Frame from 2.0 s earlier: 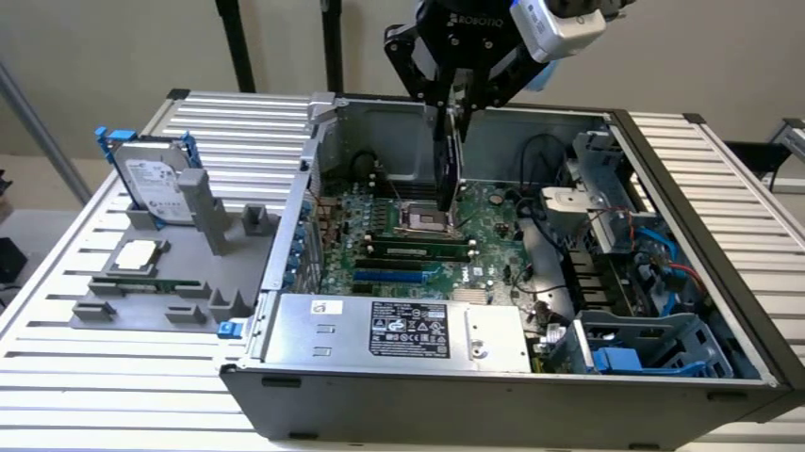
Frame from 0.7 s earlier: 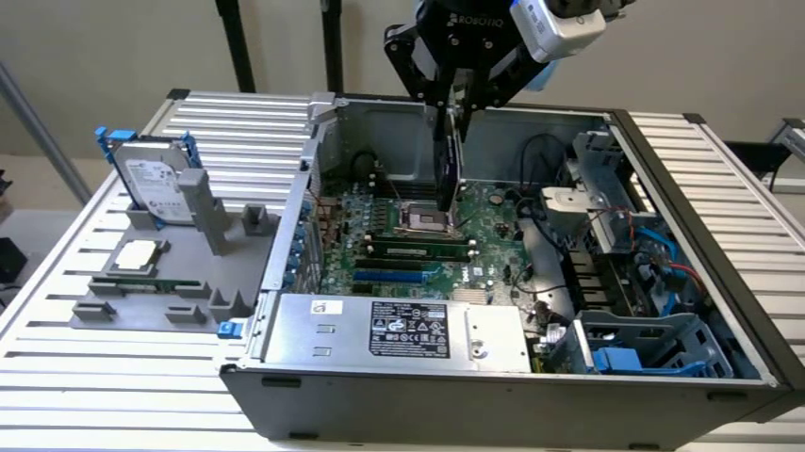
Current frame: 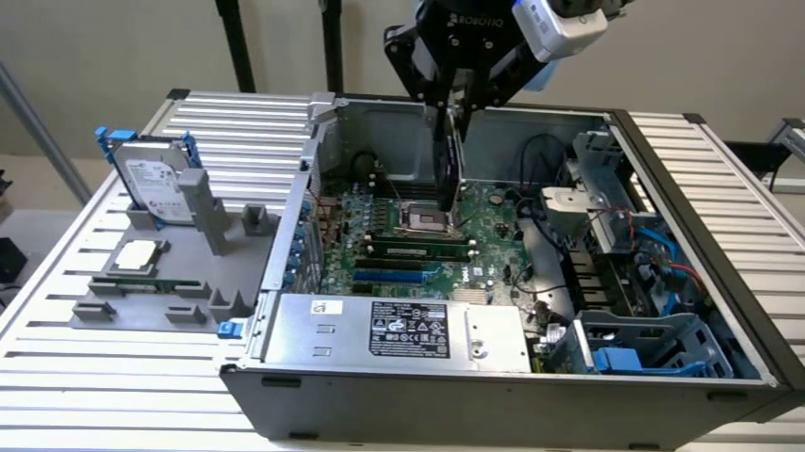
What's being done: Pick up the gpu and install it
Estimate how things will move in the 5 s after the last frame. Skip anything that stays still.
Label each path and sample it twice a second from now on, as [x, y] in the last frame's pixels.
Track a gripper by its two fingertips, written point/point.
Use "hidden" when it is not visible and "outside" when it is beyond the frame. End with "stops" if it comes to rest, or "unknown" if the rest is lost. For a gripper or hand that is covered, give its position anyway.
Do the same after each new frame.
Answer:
gripper: [455, 135]/[438, 134] [454, 135]/[437, 135] [453, 136]/[436, 137] [451, 137]/[435, 139] [450, 137]/[434, 140] [449, 138]/[434, 142] [447, 139]/[433, 144] [446, 140]/[433, 146] stops

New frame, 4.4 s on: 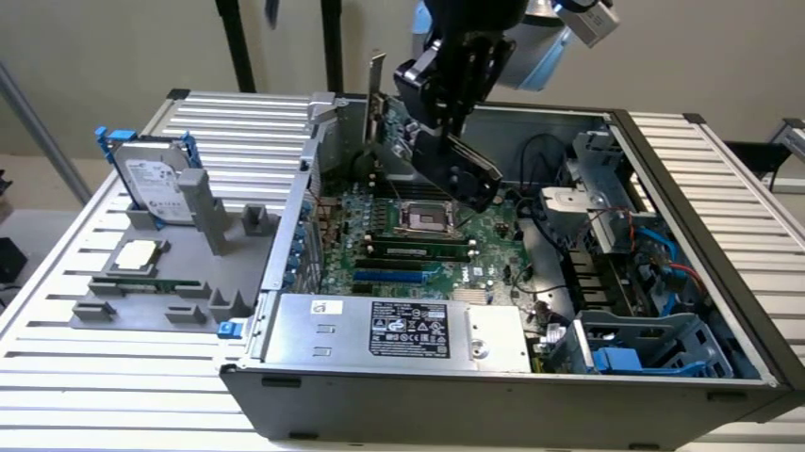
gripper: [444, 142]/[433, 149] [443, 144]/[433, 151] [442, 145]/[434, 153] [441, 146]/[434, 155] [442, 147]/[436, 156] [443, 148]/[439, 158] [444, 148]/[442, 159] stops

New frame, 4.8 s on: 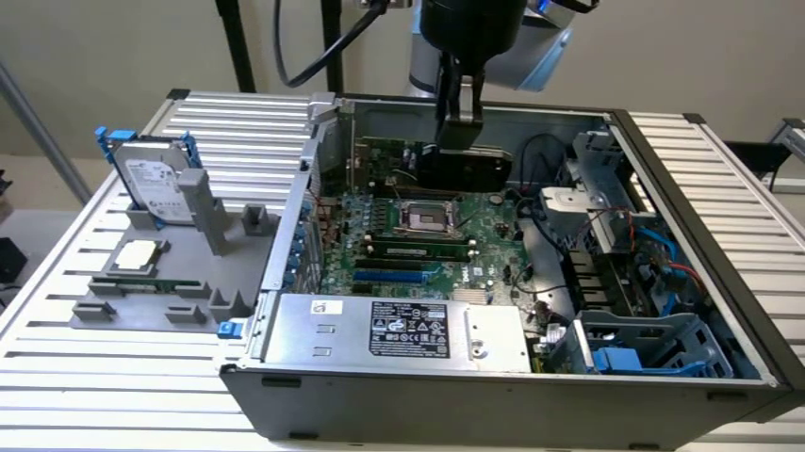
graphics card with black cooler: [429, 164] [429, 165] [428, 166] [428, 167] [426, 167] [419, 174] [414, 184] [410, 195] [406, 201] [401, 207] [397, 213]
gripper: [442, 152]/[443, 163] [440, 154]/[441, 165] [440, 155]/[441, 166] [440, 155]/[441, 166] [439, 155]/[440, 167] [432, 162]/[432, 173] [424, 171]/[424, 182] [423, 182]/[423, 194] [416, 191]/[416, 203] [408, 198]/[408, 209] [404, 204]/[404, 216]

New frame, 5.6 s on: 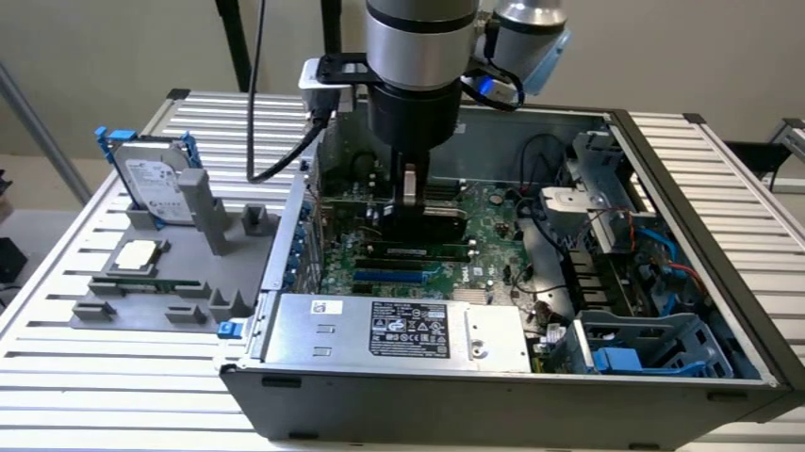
graphics card with black cooler: [391, 220] [389, 226] [388, 231] [386, 237] [384, 242] [383, 245] [382, 248] [381, 251] stops
gripper: [403, 211]/[403, 223] [402, 216]/[402, 228] [401, 222]/[401, 234] [400, 228]/[400, 239] [399, 233]/[399, 245] [396, 238]/[396, 250] [395, 243]/[395, 255] stops

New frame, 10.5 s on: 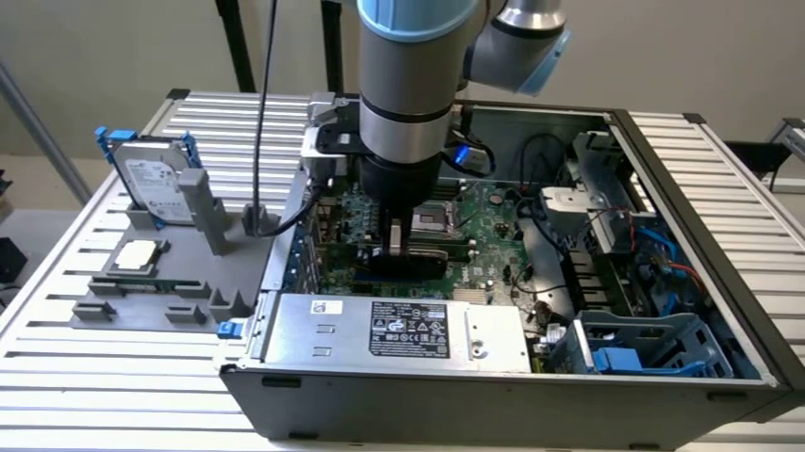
gripper: [390, 252]/[390, 263] [390, 254]/[390, 265] [390, 255]/[390, 267] [390, 253]/[390, 266] [390, 242]/[389, 263] [390, 230]/[389, 251] [390, 227]/[390, 241] [385, 234]/[385, 235] [375, 237]/[375, 237] [366, 239]/[366, 239] [351, 238]/[351, 238]

